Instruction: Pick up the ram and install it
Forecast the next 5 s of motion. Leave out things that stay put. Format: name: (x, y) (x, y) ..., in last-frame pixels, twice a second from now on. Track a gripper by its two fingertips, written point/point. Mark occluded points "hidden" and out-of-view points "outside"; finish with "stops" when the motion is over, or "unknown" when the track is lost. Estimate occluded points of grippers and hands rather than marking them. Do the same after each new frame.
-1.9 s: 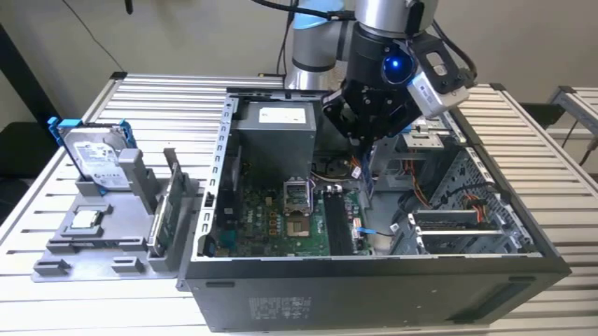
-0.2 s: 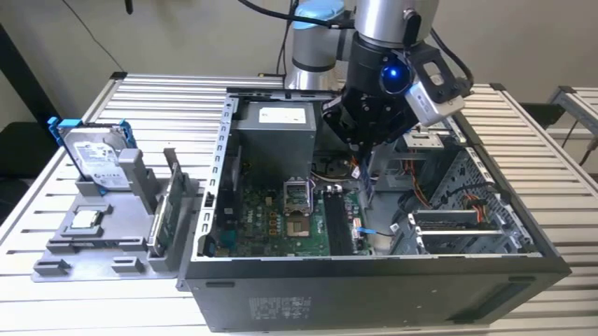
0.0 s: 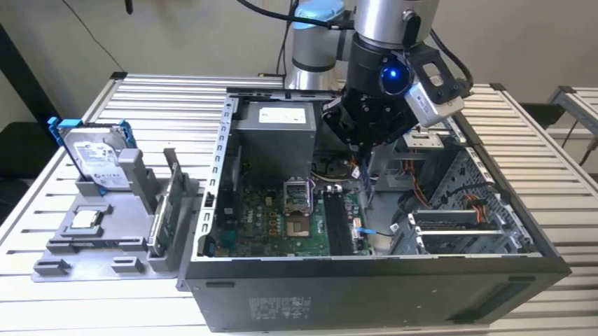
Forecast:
RAM stick: (365, 182) (365, 183) (364, 185) (364, 186) (364, 187) (363, 188) (362, 190) (361, 190) (360, 193) (360, 196) (359, 199)
gripper: (362, 161)/(360, 161) (362, 162)/(359, 162) (362, 163)/(359, 164) (362, 165)/(359, 165) (361, 166)/(358, 166) (361, 169)/(358, 169) (359, 170)/(356, 171) (357, 171)/(355, 171) (358, 173)/(355, 173) (358, 177)/(355, 177) (357, 181)/(355, 181)

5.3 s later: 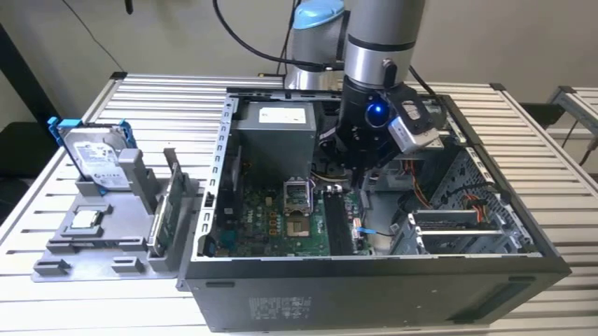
RAM stick: (358, 201) (357, 204) (356, 206) (355, 207) (354, 208) (353, 210) (353, 211) (352, 214) stops
gripper: (357, 184)/(354, 184) (356, 187)/(353, 187) (355, 192)/(353, 192) (355, 193)/(353, 193) (355, 194)/(352, 194) (354, 196)/(351, 196) (353, 199)/(351, 199) (353, 202)/(350, 202) (351, 205)/(349, 205) stops

